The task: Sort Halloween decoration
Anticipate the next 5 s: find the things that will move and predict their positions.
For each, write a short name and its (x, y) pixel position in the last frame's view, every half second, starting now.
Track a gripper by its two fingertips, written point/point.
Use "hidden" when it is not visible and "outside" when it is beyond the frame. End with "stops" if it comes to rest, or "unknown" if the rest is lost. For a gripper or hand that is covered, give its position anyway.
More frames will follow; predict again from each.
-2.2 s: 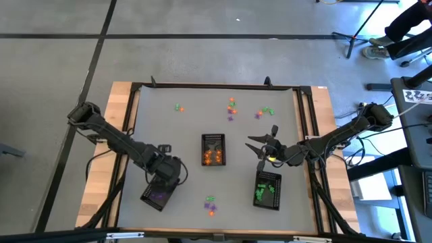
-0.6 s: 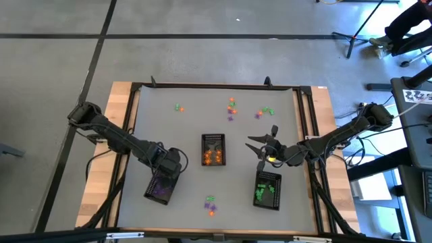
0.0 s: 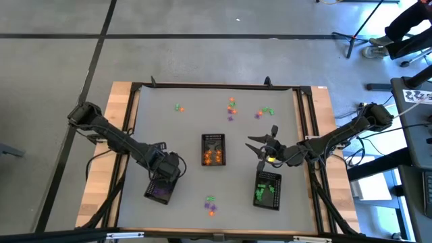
black basket of purple decorations: (162, 185) (166, 182) (170, 184) stops
small green decoration: (177, 107) (177, 107) (177, 107) (177, 107) (177, 107) hidden (165, 105) hidden hidden hidden hidden
robot's left gripper: (167, 163)/(167, 170) (163, 164)/(165, 169) (161, 165)/(164, 169) (161, 163)/(163, 168) (178, 124)/(180, 129) (179, 101)/(181, 103) (175, 102)/(178, 104) (170, 101)/(173, 104) (162, 104)/(167, 109) (164, 104)/(169, 108) (166, 105)/(168, 107)

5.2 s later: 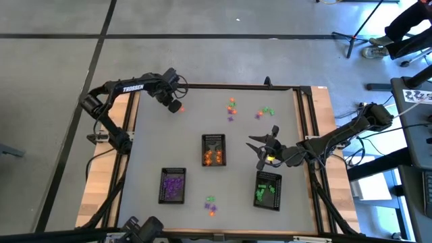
robot's left gripper: (168, 102)/(169, 103) (192, 106)/(192, 106) (224, 135)/(224, 135) (232, 148)/(232, 148) (232, 150)/(232, 150) (232, 150)/(232, 150) (232, 152)/(232, 152) (231, 153)/(231, 153) (221, 144)/(221, 148) (218, 145)/(217, 150) (205, 122)/(207, 127)
robot's right gripper: (246, 143)/(249, 137) (244, 147)/(246, 141) (243, 146)/(245, 140) (235, 146)/(237, 141) (232, 152)/(233, 146) (232, 157)/(233, 150) (232, 154)/(232, 151) (232, 152)/(232, 150) (237, 159)/(237, 157) (261, 186)/(261, 185) (265, 187)/(265, 184)

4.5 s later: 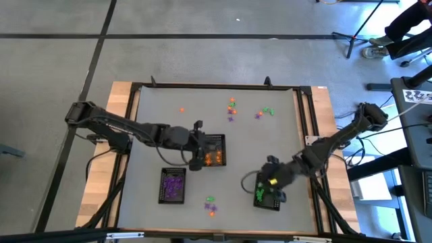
robot's left gripper: (218, 145)/(217, 150) (205, 122)/(207, 127) (191, 103)/(193, 107) (179, 108)/(181, 111) (180, 110)/(182, 113) (181, 109)/(182, 111) (182, 107)/(182, 107) (179, 98)/(182, 102) (178, 104)/(182, 108) (181, 108)/(182, 108) (187, 106)/(187, 106)
robot's right gripper: (261, 186)/(261, 185) (265, 187)/(265, 184) (256, 181)/(257, 173) (239, 164)/(239, 155) stops

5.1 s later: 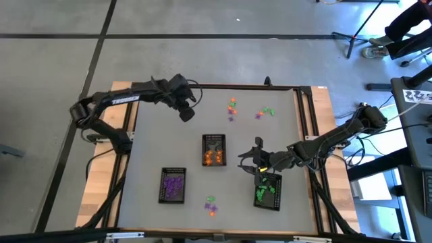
robot's left gripper: (190, 109)/(190, 109) (214, 142)/(214, 142) (220, 146)/(220, 146) (217, 147)/(217, 151) (210, 131)/(211, 137) (194, 128)/(194, 134) (194, 133)/(194, 140) (195, 134)/(195, 140) (195, 134)/(195, 140) (194, 131)/(195, 137) (199, 150)/(199, 156)
robot's right gripper: (237, 166)/(238, 157) (237, 161)/(238, 152) (238, 162)/(239, 153) (239, 155)/(241, 147) (251, 132)/(256, 126) (270, 111)/(276, 108) (270, 111)/(276, 108) (270, 113)/(273, 112) (271, 116)/(272, 115) (262, 153)/(262, 152) (268, 191)/(268, 190)

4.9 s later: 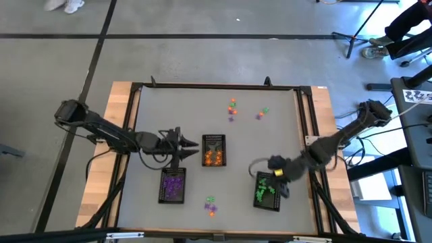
small orange pumpkin: (235, 112) (235, 112) (235, 112) (235, 112) (235, 112) hidden hidden hidden hidden (214, 148) (214, 148)
robot's left gripper: (199, 146)/(199, 151) (196, 158)/(194, 164) (200, 169)/(199, 176) (202, 156)/(201, 162) (203, 146)/(202, 152) (203, 144)/(203, 150) (204, 145)/(203, 151) (203, 145)/(204, 150) (200, 142)/(201, 148) stops
robot's right gripper: (265, 186)/(265, 185) (262, 202)/(263, 196) (247, 190)/(247, 183) (241, 137)/(244, 131) (234, 115)/(238, 111) (233, 114)/(237, 110) (235, 114)/(237, 112) (239, 117)/(240, 116) (222, 146)/(222, 146) (218, 149)/(219, 144) (228, 118)/(231, 113)

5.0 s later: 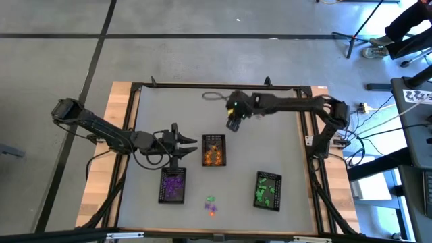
robot's left gripper: (197, 142)/(197, 148) (197, 141)/(198, 147) (197, 141)/(198, 147) (197, 141)/(198, 147) (195, 132)/(196, 137) (195, 131)/(197, 137) (197, 127)/(201, 134) (199, 125)/(203, 131) (201, 126)/(205, 132) (206, 127)/(209, 131) (206, 130)/(208, 132)
robot's right gripper: (228, 118)/(231, 113) (233, 122)/(235, 117) (233, 120)/(233, 120) (232, 120)/(232, 120) (216, 128)/(216, 128) (207, 128)/(207, 128) (206, 131)/(206, 131) stops

